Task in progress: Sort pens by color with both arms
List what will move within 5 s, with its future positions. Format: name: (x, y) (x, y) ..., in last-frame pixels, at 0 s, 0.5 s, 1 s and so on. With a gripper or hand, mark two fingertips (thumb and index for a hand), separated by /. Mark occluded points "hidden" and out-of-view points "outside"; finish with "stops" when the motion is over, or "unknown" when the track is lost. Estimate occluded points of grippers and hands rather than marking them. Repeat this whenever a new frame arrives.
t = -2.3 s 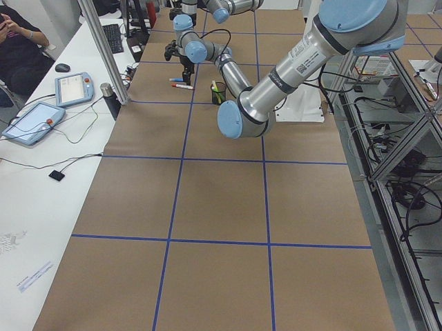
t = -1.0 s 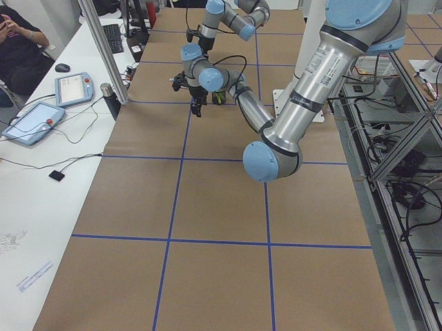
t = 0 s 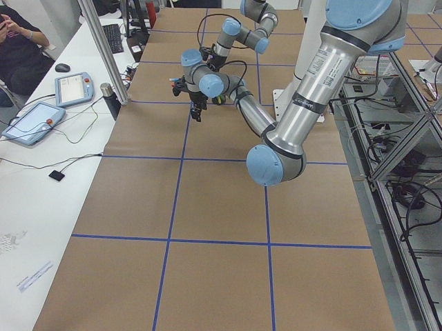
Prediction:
robot's right gripper: (210, 89)/(206, 80) (210, 92)/(206, 85) (209, 93)/(206, 86) (209, 94)/(206, 87) (210, 94)/(208, 88) (214, 93)/(211, 88) stops

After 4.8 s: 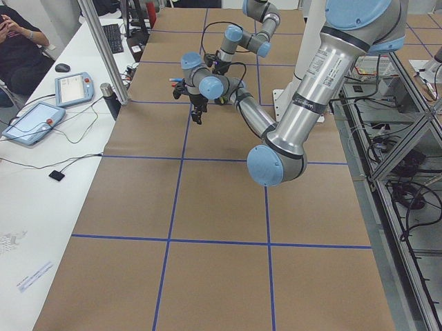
green highlighter pen: (220, 94) hidden hidden hidden hidden (215, 72) hidden hidden hidden hidden hidden
robot's right gripper: (214, 92)/(213, 90) (215, 93)/(213, 90) (215, 93)/(214, 91) (217, 88)/(216, 86) (215, 79)/(214, 77) (206, 69)/(205, 68) (192, 68)/(192, 67) (180, 70)/(181, 68) (176, 77)/(176, 76) (176, 82)/(176, 80) (178, 85)/(179, 83)

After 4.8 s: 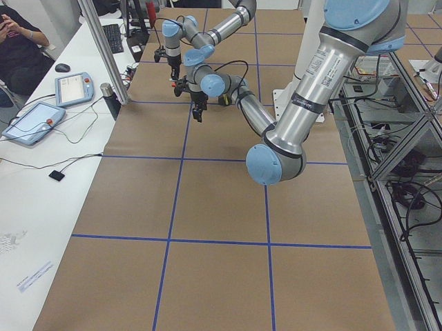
robot's left gripper: (200, 122)/(205, 111) (200, 122)/(205, 111) (201, 121)/(205, 110) (202, 116)/(206, 105) (204, 107)/(206, 96) (205, 97)/(209, 86) (202, 93)/(208, 84) (207, 85)/(216, 76) (211, 86)/(220, 77) (212, 87)/(221, 79) (215, 86)/(224, 78)
robot's right gripper: (177, 84)/(178, 82) (178, 85)/(178, 83) (177, 86)/(178, 82) (177, 80)/(178, 74) (180, 65)/(181, 60) (183, 48)/(184, 42) (184, 41)/(185, 35) (184, 39)/(186, 32) (183, 30)/(186, 23) (183, 24)/(185, 17) (183, 21)/(186, 14)

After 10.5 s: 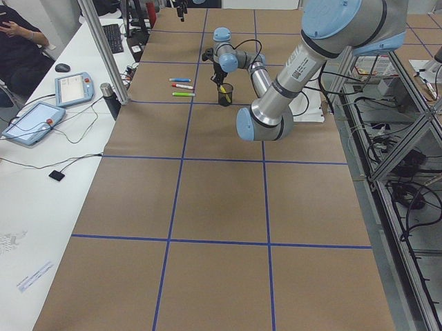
yellow highlighter pen: (224, 93) (223, 84) (220, 76) (202, 72) (194, 81) (190, 88) (191, 91) (190, 93) (189, 95) stops
robot's left gripper: (219, 87)/(221, 85) (221, 81)/(223, 79) (214, 69)/(216, 68) (195, 65)/(197, 63) (180, 76)/(182, 75) (182, 83)/(182, 81) (184, 88)/(185, 86) (183, 90)/(183, 88) (183, 90)/(183, 88) (183, 91)/(184, 88) (179, 90)/(181, 84)

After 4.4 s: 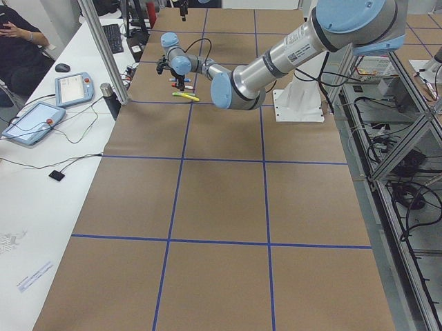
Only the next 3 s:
hand on the left: outside outside outside outside (1, 28)/(2, 30) (9, 30)/(12, 34) (16, 36)/(19, 39)
hand on the right: (9, 22)/(3, 25) (9, 23)/(3, 25) (10, 24)/(3, 25) (9, 25)/(3, 28) (8, 27)/(2, 32) (33, 35)/(33, 40) (65, 39)/(73, 42)
robot's left gripper: (183, 91)/(184, 88) (181, 90)/(183, 85) (171, 97)/(173, 85) (165, 114)/(169, 98) (173, 138)/(178, 118) (181, 180)/(188, 157) (194, 204)/(200, 179)
robot's right gripper: (185, 22)/(187, 15) (185, 22)/(187, 15) (186, 22)/(188, 16) (188, 22)/(190, 16) (193, 13)/(194, 9) (202, 10)/(203, 6) (206, 8)/(207, 3)

